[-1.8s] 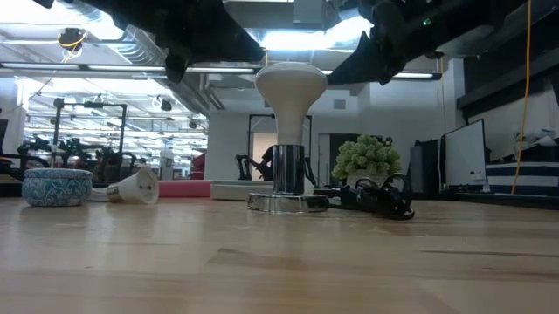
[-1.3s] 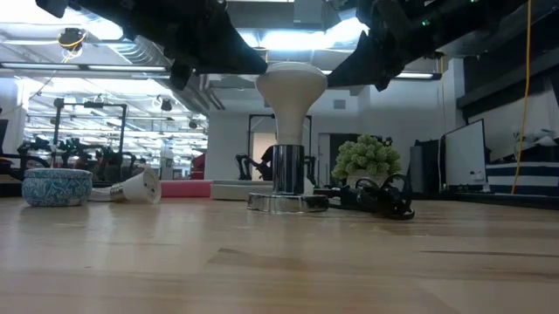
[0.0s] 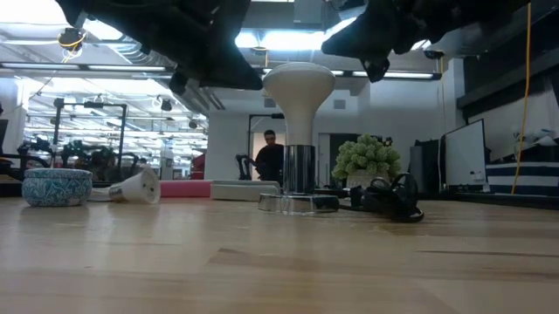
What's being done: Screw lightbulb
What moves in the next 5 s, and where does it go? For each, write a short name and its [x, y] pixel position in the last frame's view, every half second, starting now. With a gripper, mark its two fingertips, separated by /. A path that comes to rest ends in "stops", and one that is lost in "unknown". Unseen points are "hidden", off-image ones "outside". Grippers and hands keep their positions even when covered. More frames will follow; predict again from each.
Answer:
bundled black power cord: [383, 198] [383, 198] [383, 198] [383, 198] [380, 198] [376, 198] [355, 198] [341, 198] stops
robot's left gripper: [261, 84]/[261, 84] [253, 39]/[253, 39] [263, 39]/[263, 39] [279, 68]/[279, 68] [282, 68]/[282, 68] [276, 74]/[276, 74] [268, 79]/[268, 79] [268, 67]/[268, 67] [271, 50]/[271, 50] [275, 54]/[275, 54] [281, 67]/[281, 67]
robot's right gripper: [325, 50]/[325, 50] [339, 7]/[339, 8] [329, 61]/[329, 61] [331, 78]/[331, 78] [331, 85]/[331, 85] [326, 96]/[326, 96] [331, 73]/[331, 73] [338, 43]/[338, 43] [341, 43]/[341, 43] [329, 80]/[329, 80] [325, 97]/[324, 97]

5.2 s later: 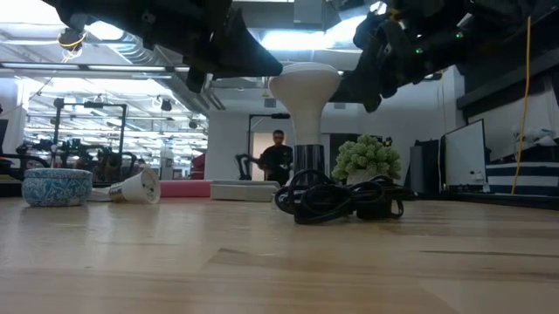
white flood light bulb: [306, 103] [303, 104] [305, 106] [306, 96] [323, 96] [335, 97] stops
chrome lamp socket base: [309, 180] [307, 180] [305, 180] [325, 172] [333, 177] [336, 180] stops
bundled black power cord: [343, 197] [335, 197] [324, 196] [275, 197] [265, 197] stops
robot's left gripper: [281, 72]/[281, 72] [276, 77]/[276, 77] [275, 80]/[275, 80] [274, 83]/[274, 83] [274, 83]/[274, 83] [274, 78]/[274, 78] [275, 77]/[275, 77] [279, 80]/[279, 80] [286, 78]/[286, 78] outside outside
robot's right gripper: [324, 96]/[324, 96] [326, 99]/[326, 99] [329, 102]/[329, 103] [332, 78]/[332, 79] [343, 99]/[343, 100] [355, 116]/[355, 116] [390, 140]/[390, 140] [394, 127]/[394, 127] [391, 60]/[390, 60] outside outside

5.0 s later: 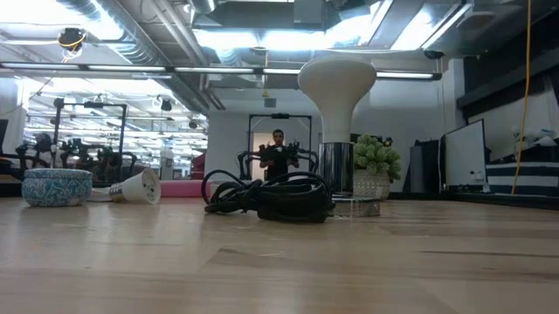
robot's left gripper: outside outside [300, 41]/[300, 41] [304, 74]/[305, 74] [305, 71]/[305, 71] [307, 61]/[307, 61] [307, 29]/[307, 29] [300, 79]/[300, 79] [306, 78]/[306, 78] [306, 72]/[306, 72] [308, 61]/[308, 61]
robot's right gripper: outside outside [384, 49]/[384, 50] [374, 71]/[374, 72] [373, 78]/[373, 78] [373, 85]/[373, 85] [376, 40]/[376, 40] [381, 48]/[381, 49] [375, 67]/[375, 68] [376, 78]/[376, 78] [364, 94]/[364, 94]

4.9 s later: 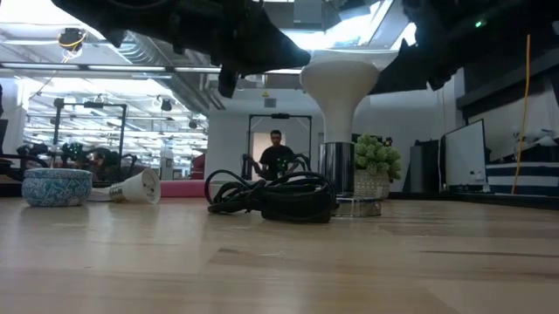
bundled black power cord: [272, 197] [272, 197] [272, 197] [272, 197] [272, 197] [272, 197] [272, 197] [272, 197] [273, 197] [274, 197] [295, 197]
robot's left gripper: [308, 62]/[308, 62] [309, 37]/[309, 37] [303, 64]/[304, 64] [307, 75]/[307, 74] [307, 73]/[307, 73] [309, 60]/[309, 60] [314, 36]/[314, 36] [309, 63]/[309, 63] [304, 81]/[304, 81] [306, 71]/[306, 71] [306, 64]/[306, 64]
robot's right gripper: [366, 91]/[366, 91] [363, 85]/[363, 85] [375, 37]/[375, 38] [378, 57]/[378, 57] [370, 75]/[370, 75] [366, 86]/[366, 86] [358, 82]/[358, 82] [378, 38]/[378, 38] [375, 77]/[375, 78] [375, 93]/[375, 93] [368, 95]/[368, 95]

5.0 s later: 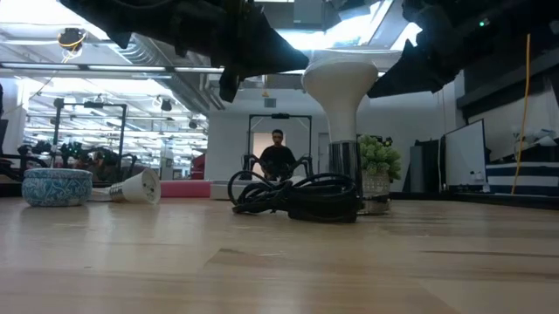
white flood light bulb: [341, 98] [345, 99] [348, 99] [348, 99] [349, 99] [353, 99] stops
chrome lamp socket base: [346, 180] [345, 180] [344, 181] [344, 181] [345, 181] [352, 181] stops
bundled black power cord: [295, 197] [296, 197] [297, 197] [297, 197] [298, 197] [310, 197] [317, 197] [317, 197] [304, 197] stops
robot's left gripper: [306, 64]/[306, 64] [316, 19]/[316, 19] [310, 45]/[310, 45] [306, 68]/[306, 67] [318, 92]/[318, 92] [319, 88]/[319, 88] [324, 77]/[324, 77] [326, 53]/[326, 52] [324, 45]/[325, 44] [319, 71]/[319, 71] [323, 80]/[323, 80]
robot's right gripper: [368, 95]/[368, 95] [369, 89]/[370, 89] [380, 44]/[380, 44] [377, 77]/[377, 77] [375, 78]/[375, 78] [374, 97]/[374, 97] [374, 102]/[374, 102] [374, 103]/[374, 103] [394, 117]/[394, 118] [397, 75]/[397, 76] [384, 76]/[384, 76]

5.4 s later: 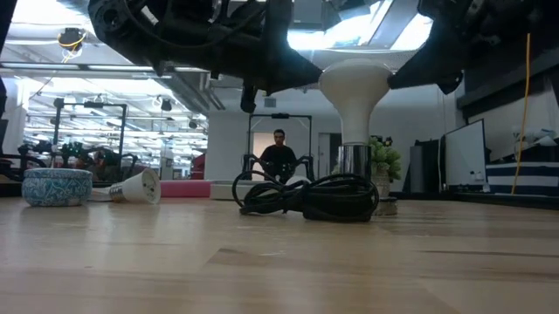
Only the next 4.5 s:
chrome lamp socket base: [355, 181] [369, 178] [363, 180] [360, 180] stops
bundled black power cord: [306, 197] [355, 199] [359, 198] [349, 198] [339, 197] [329, 197] [330, 197] [332, 197] stops
robot's left gripper: [325, 76]/[325, 76] [329, 70]/[329, 69] [330, 54]/[330, 53] [328, 35]/[328, 35] [322, 72]/[322, 72] [325, 84]/[325, 84] [329, 75]/[329, 75] [334, 61]/[334, 61] [334, 30]/[335, 30] [328, 53]/[328, 52]
robot's right gripper: [387, 86]/[387, 86] [384, 91]/[384, 91] [382, 94]/[383, 95] [386, 90]/[386, 90] [397, 75]/[397, 75] [389, 72]/[389, 72] [390, 78]/[390, 78] [385, 84]/[385, 84] [383, 78]/[383, 78] [397, 50]/[397, 50]

